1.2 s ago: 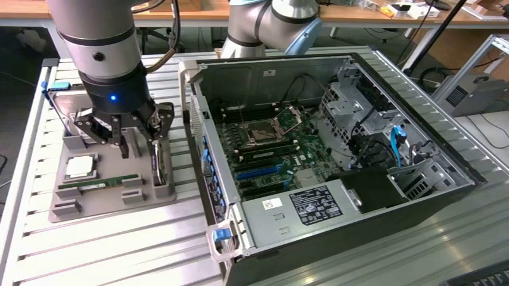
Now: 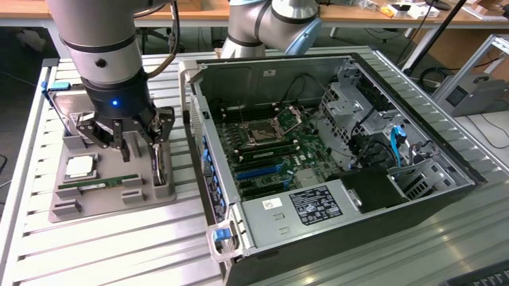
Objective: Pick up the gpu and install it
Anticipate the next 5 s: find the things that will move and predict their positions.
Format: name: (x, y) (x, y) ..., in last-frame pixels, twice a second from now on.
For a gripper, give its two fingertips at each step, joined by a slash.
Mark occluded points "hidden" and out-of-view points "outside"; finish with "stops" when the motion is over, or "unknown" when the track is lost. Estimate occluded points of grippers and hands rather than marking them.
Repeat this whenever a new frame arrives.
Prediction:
gripper: (152, 154)/(128, 157) (152, 150)/(128, 153) (158, 150)/(135, 152) (163, 150)/(140, 152) (167, 149)/(144, 151) (167, 147)/(144, 149) (167, 145)/(144, 147) (167, 145)/(144, 147) stops

